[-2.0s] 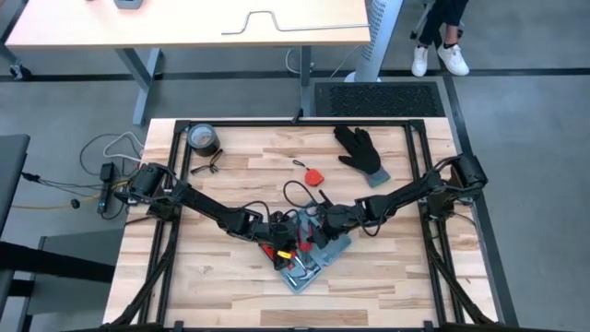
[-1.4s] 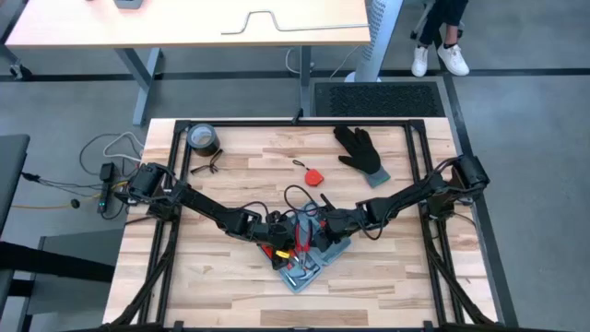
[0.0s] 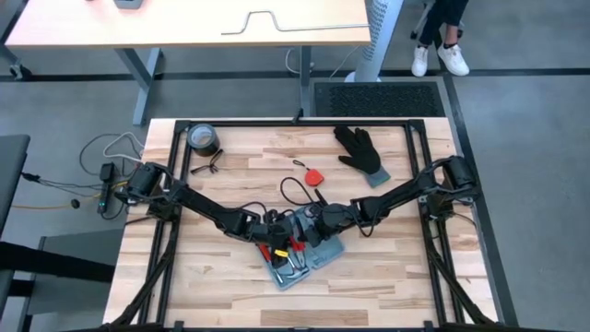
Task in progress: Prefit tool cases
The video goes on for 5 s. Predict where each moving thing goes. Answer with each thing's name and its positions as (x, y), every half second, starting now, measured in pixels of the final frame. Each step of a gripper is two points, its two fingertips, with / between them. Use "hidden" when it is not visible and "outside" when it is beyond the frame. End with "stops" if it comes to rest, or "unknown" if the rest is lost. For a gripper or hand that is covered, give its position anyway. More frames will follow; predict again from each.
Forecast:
red-handled pliers: (296, 245) (288, 222) (280, 199) (274, 179) (256, 177) stops
small black tape roll: (310, 210) (310, 210) (310, 210) (310, 210) (310, 210) (310, 210) (310, 210) (310, 210) (310, 210) (293, 213) (280, 219)
left gripper: (284, 263)/(277, 267) (280, 266)/(273, 271) (277, 269)/(269, 274) (276, 271)/(268, 276) (276, 271)/(268, 276) (271, 260)/(263, 266) (267, 242)/(260, 247) (264, 235)/(257, 240) (265, 235)/(257, 240) (262, 252)/(255, 257) (265, 257)/(258, 264)
right gripper: (301, 239)/(313, 245) (296, 215)/(304, 220) (290, 191)/(295, 196) (288, 170)/(291, 176) (282, 163)/(280, 172) (297, 185)/(299, 195) (323, 237)/(333, 248) (342, 262)/(351, 273) (345, 257)/(354, 268) (340, 243)/(349, 254) (332, 219)/(344, 231)

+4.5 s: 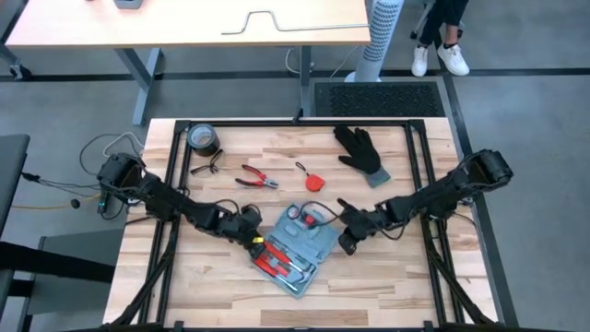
small black tape roll: (293, 213) (280, 219) (277, 219) (277, 219) (277, 219) (277, 219) (277, 219) (277, 219) (279, 220) (286, 223) (285, 222)
left gripper: (262, 252)/(255, 257) (265, 257)/(258, 264) (270, 246)/(262, 254) (275, 232)/(266, 241) (274, 234)/(266, 243) (272, 242)/(264, 250) (270, 247)/(262, 255) (271, 247)/(263, 255) (275, 246)/(268, 254) (280, 246)/(273, 254) (280, 245)/(274, 254)
right gripper: (340, 243)/(349, 254) (332, 219)/(344, 231) (319, 215)/(332, 224) (306, 215)/(319, 221) (305, 212)/(317, 218) (304, 210)/(317, 217) (303, 210)/(317, 217) (304, 211)/(318, 217) (305, 214)/(319, 219) (310, 219)/(322, 222) (312, 219)/(324, 223)

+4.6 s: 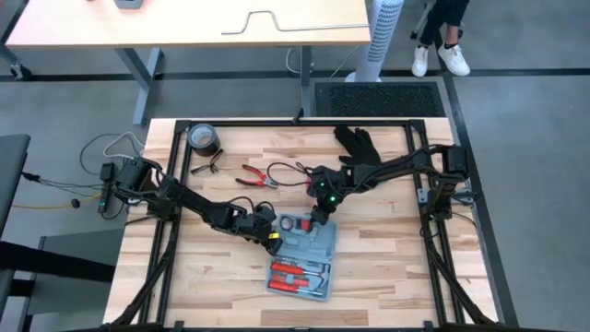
blue-gray tool case: (302, 257) (304, 252) (305, 248) (306, 245) (307, 243) (308, 242) (310, 243) (311, 244) (312, 245) (313, 243) (313, 240)
left gripper: (280, 245)/(274, 254) (280, 245)/(274, 254) (280, 245)/(274, 254) (281, 244)/(274, 253) (282, 242)/(276, 251) (283, 241)/(276, 249) (284, 239)/(278, 248) (286, 237)/(280, 246) stops
right gripper: (311, 220)/(323, 223) (312, 218)/(325, 223) (311, 216)/(324, 222) (306, 213)/(319, 217) (307, 207)/(317, 213) (304, 210)/(310, 215) (307, 210)/(312, 216) (313, 208)/(321, 215) stops

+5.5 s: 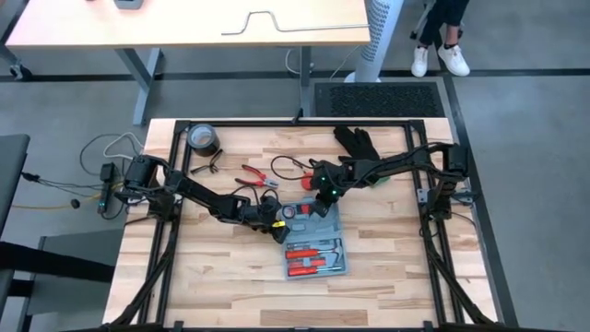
small black tape roll: (289, 212) (292, 210) (294, 208) (292, 209) (294, 209) (292, 208) (303, 207) (306, 207) (306, 207) hidden hidden
left gripper: (288, 233)/(280, 242) (290, 231)/(283, 240) (291, 230)/(284, 238) (290, 231)/(283, 239) (291, 231)/(284, 239) (287, 232)/(279, 240) (284, 233)/(275, 238) (281, 229)/(271, 230) (284, 232)/(275, 232) stops
right gripper: (313, 208)/(324, 216) (316, 208)/(327, 215) (318, 207)/(329, 214) (313, 207)/(324, 215) (308, 209)/(320, 214) (316, 209)/(328, 216) (320, 217)/(332, 224) (320, 223)/(331, 232) (321, 223)/(335, 231) stops

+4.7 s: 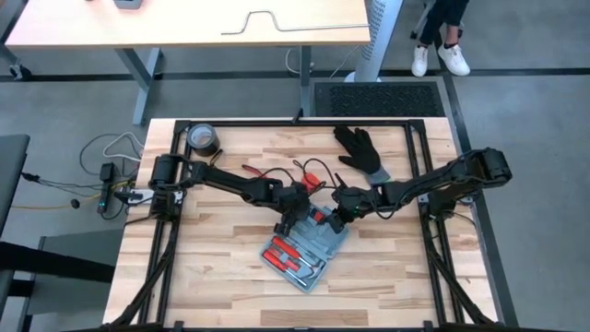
small black tape roll: hidden hidden hidden hidden (321, 170) (321, 170) (320, 168) (315, 156) stops
left gripper: (287, 234)/(277, 231) (290, 235)/(280, 234) (291, 226)/(281, 228) (284, 193)/(274, 196) (280, 172)/(270, 175) (286, 200)/(276, 204) (288, 230)/(277, 233) (284, 229)/(274, 234) (278, 230)/(269, 236) (275, 234)/(266, 241) (277, 252)/(270, 259)
right gripper: (321, 221)/(337, 231) (322, 221)/(337, 231) (326, 219)/(337, 231) (326, 220)/(337, 232) (326, 214)/(337, 225) (328, 184)/(334, 195) (318, 174)/(325, 185) (319, 167)/(325, 178) (331, 201)/(339, 213) (343, 237)/(352, 249) (338, 239)/(348, 250)

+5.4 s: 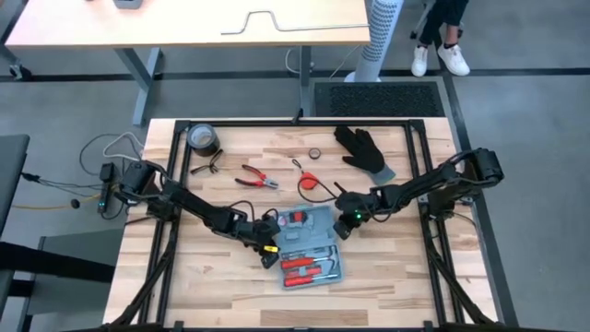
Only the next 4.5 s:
left gripper: (276, 259)/(267, 267) (276, 245)/(268, 253) (277, 233)/(269, 240) (278, 230)/(269, 237) (278, 234)/(270, 241) (279, 237)/(270, 243) (279, 237)/(271, 243) (281, 238)/(273, 245) (284, 239)/(276, 246) (286, 237)/(277, 244)
right gripper: (335, 227)/(345, 238) (326, 222)/(340, 234) (314, 219)/(327, 231) (308, 219)/(319, 229) stops

